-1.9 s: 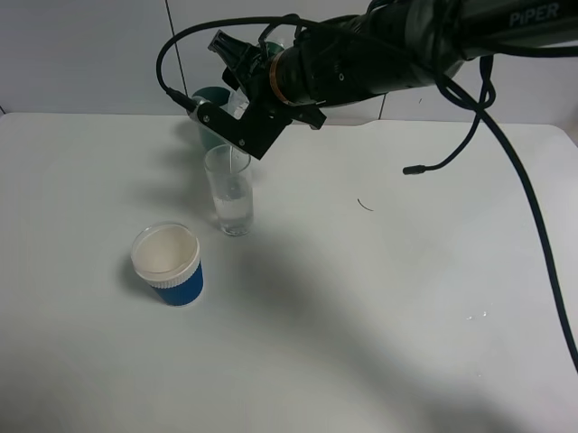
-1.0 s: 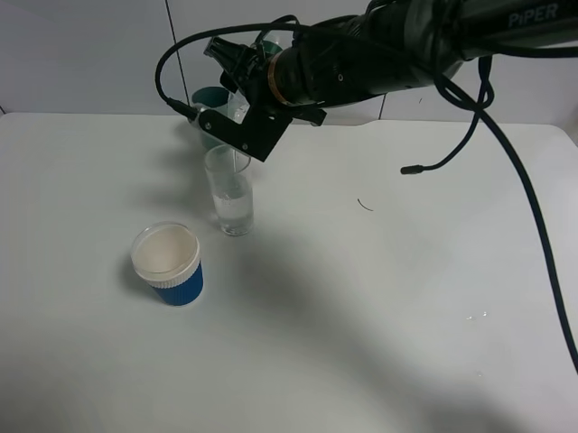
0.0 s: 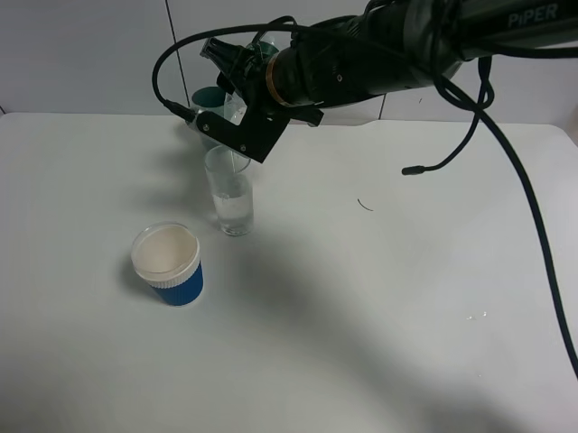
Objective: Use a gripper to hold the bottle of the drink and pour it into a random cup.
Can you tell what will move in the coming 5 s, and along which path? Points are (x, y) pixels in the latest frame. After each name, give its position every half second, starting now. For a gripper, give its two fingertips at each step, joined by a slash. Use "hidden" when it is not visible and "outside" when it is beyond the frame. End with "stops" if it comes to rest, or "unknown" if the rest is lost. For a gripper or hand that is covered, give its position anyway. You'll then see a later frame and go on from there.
clear plastic bottle with green label: (247, 86) (253, 67) (279, 55) (302, 52) (320, 55) (322, 54) (321, 69) (326, 94) (323, 116) (314, 136) (310, 143)
black robot gripper: (249, 95)/(219, 78) (247, 100)/(236, 49) (259, 77)/(280, 42) (273, 66)/(308, 46) (284, 68)/(320, 55) (286, 65)/(322, 56) (285, 83)/(321, 75) (292, 117)/(328, 109) (291, 143)/(327, 133) (287, 166)/(320, 153) (284, 175)/(317, 159)

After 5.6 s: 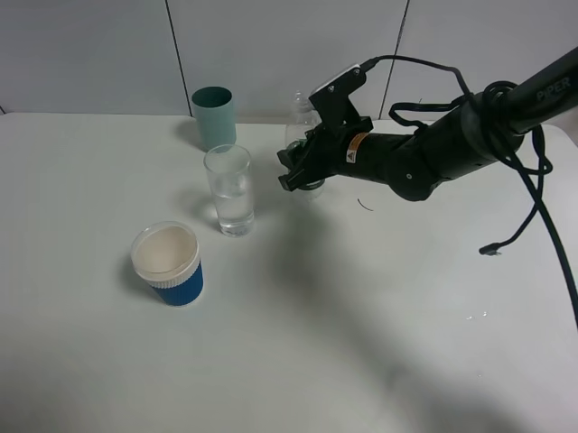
black robot gripper: (282, 182)/(312, 164) (280, 184)/(312, 167) (280, 187)/(312, 171) (275, 177)/(318, 167) (268, 152)/(328, 151) (270, 119)/(332, 117) (281, 79)/(343, 78) (332, 45)/(391, 44) (448, 8)/(497, 6) outside outside

